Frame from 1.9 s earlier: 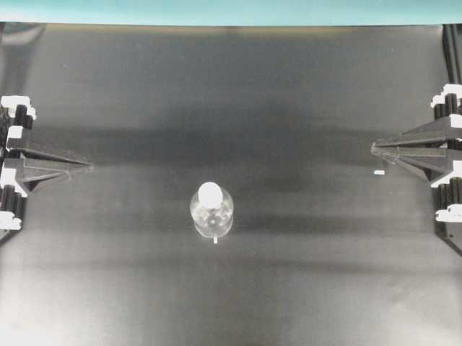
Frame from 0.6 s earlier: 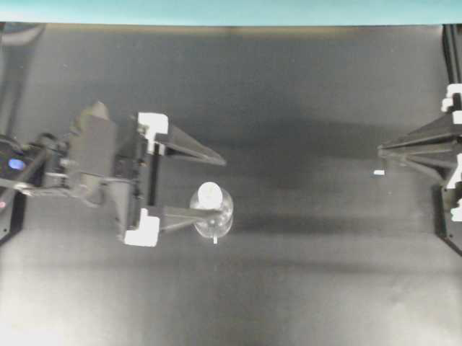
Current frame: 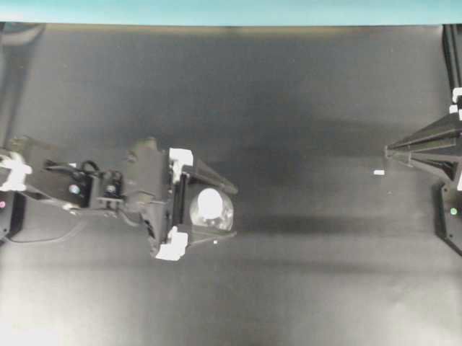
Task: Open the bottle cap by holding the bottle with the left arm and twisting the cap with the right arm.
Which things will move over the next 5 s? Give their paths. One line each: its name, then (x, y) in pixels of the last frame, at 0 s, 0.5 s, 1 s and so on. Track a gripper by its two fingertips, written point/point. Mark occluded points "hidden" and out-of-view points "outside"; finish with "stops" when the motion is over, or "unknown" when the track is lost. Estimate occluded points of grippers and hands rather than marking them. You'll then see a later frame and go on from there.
robot's left gripper: (244, 181)/(240, 232) (239, 190)/(238, 235) (233, 197)/(232, 240) (238, 202)/(237, 239) (237, 207)/(234, 244) stops
robot's right gripper: (394, 156)/(393, 149) (389, 160)/(389, 154) (377, 174)/(377, 167) (331, 218)/(341, 194) (234, 205)/(277, 181) (191, 204)/(237, 178) (198, 203)/(235, 179) (210, 203)/(232, 186) (221, 211)/(227, 184) (228, 213)/(216, 188) (229, 210)/(213, 186)

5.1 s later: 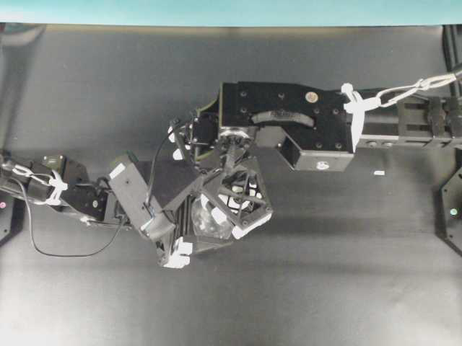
clear plastic bottle with white cap: (213, 215) (212, 215) (211, 213) (212, 216) (211, 218) (211, 219) (211, 220) (210, 221) (209, 224) (212, 226) (215, 226)
robot's left gripper: (235, 210)/(233, 247) (234, 210)/(232, 247) (234, 210)/(231, 247) (232, 211)/(230, 247) (230, 212)/(228, 249) (230, 212)/(228, 249) (231, 212)/(228, 249) (231, 212)/(228, 249) (232, 216)/(229, 253) (237, 220)/(233, 257) (238, 220)/(234, 258)
robot's right gripper: (228, 210)/(211, 186) (238, 221)/(209, 178) (229, 210)/(220, 154) (194, 196)/(237, 159) (191, 212)/(232, 176) (195, 217)/(233, 183) (205, 212)/(224, 193) (210, 218)/(218, 193) (215, 218)/(208, 193) (228, 217)/(211, 197) (228, 215)/(206, 198)

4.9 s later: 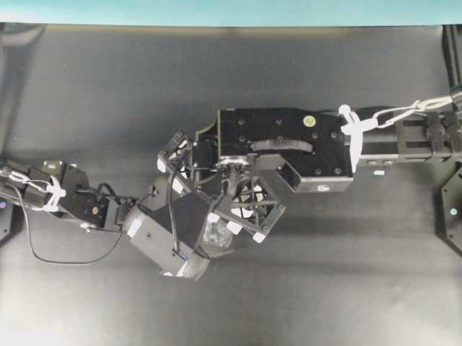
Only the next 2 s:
robot's right gripper: (228, 215)/(206, 199) (228, 214)/(206, 198) (243, 218)/(201, 186) (249, 221)/(216, 169) (268, 212)/(255, 153)

